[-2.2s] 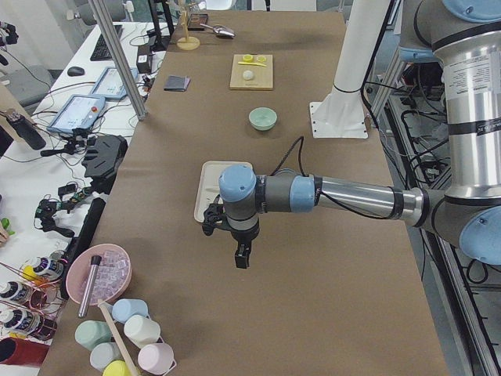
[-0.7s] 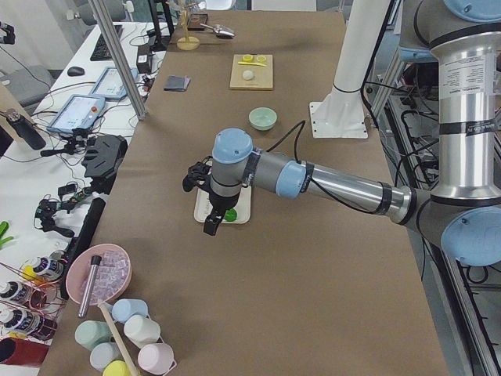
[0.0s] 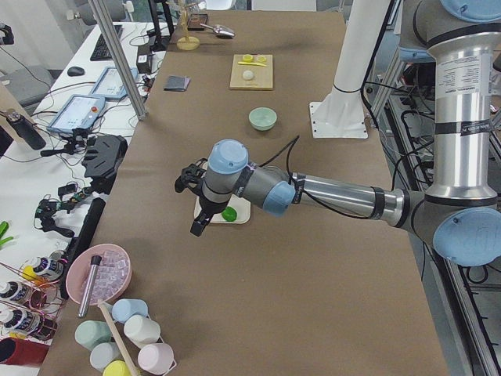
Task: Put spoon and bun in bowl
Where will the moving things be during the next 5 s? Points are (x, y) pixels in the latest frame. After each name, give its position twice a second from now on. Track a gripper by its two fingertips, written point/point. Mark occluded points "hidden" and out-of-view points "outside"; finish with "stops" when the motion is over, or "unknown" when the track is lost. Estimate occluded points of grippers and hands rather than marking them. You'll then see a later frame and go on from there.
white spoon: hidden hidden (223, 189) (223, 189) (223, 189) (223, 189) (223, 173) (230, 148) (241, 127) (247, 124) (252, 121)
robot's left gripper: (198, 233)/(214, 211) (203, 214)/(215, 194) (205, 198)/(213, 179) (208, 194)/(214, 177) (213, 195)/(218, 181) (215, 194)/(219, 184) (216, 183)/(217, 180) (221, 148)/(221, 145) (239, 124)/(239, 122) (250, 118)/(250, 115) (256, 117)/(255, 112)
robot's right gripper: (253, 3)/outside (250, 24)/(247, 17) (248, 44)/(246, 36) (248, 49)/(246, 41) stops

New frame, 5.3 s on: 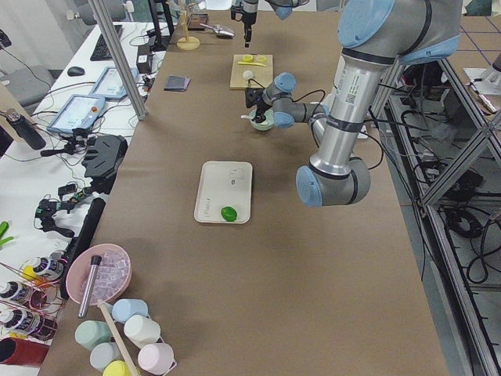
white round bun: (248, 75) (248, 75) (248, 75) (248, 75) (248, 75) (248, 75) (252, 86) (258, 95) (263, 101) (262, 106) (261, 111)
robot's left gripper: (253, 121)/(252, 108) (230, 145)/(233, 128) (212, 193)/(222, 174) (211, 207)/(222, 186) (211, 207)/(222, 187) (211, 208)/(222, 188) (211, 209)/(222, 188) (211, 210)/(221, 189) (210, 209)/(220, 188) (211, 209)/(220, 188) (212, 213)/(221, 192)
robot's right gripper: (248, 50)/(247, 42) (247, 56)/(247, 47) (249, 70)/(248, 60) (249, 82)/(248, 73) (249, 82)/(248, 76) (248, 81)/(248, 78) (250, 90)/(251, 88) (260, 103)/(261, 102) (261, 108)/(262, 103) (259, 106)/(262, 98) (248, 97)/(251, 89)

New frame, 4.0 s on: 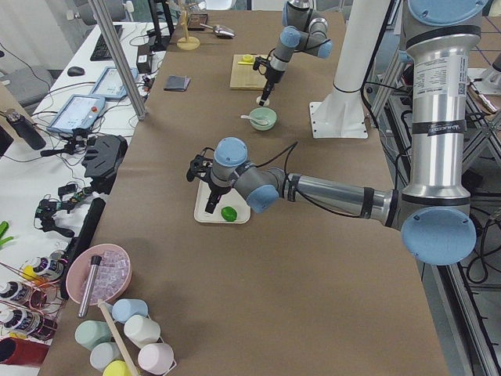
white round bun: (263, 101) (262, 106) (261, 111) stops
robot's left gripper: (210, 209)/(220, 188) (211, 210)/(220, 188) (212, 213)/(221, 191) (210, 231)/(221, 209) (204, 259)/(220, 235) (224, 283)/(236, 256) (229, 288)/(240, 260) (231, 286)/(243, 258) (230, 282)/(242, 255) stops
robot's right gripper: (261, 108)/(262, 104) (259, 107)/(262, 99) (250, 98)/(252, 90) (234, 76)/(234, 67) (234, 43)/(232, 35) (248, 23)/(247, 16) (256, 13)/(255, 6) (261, 8)/(260, 1) (264, 10)/(264, 2) stops

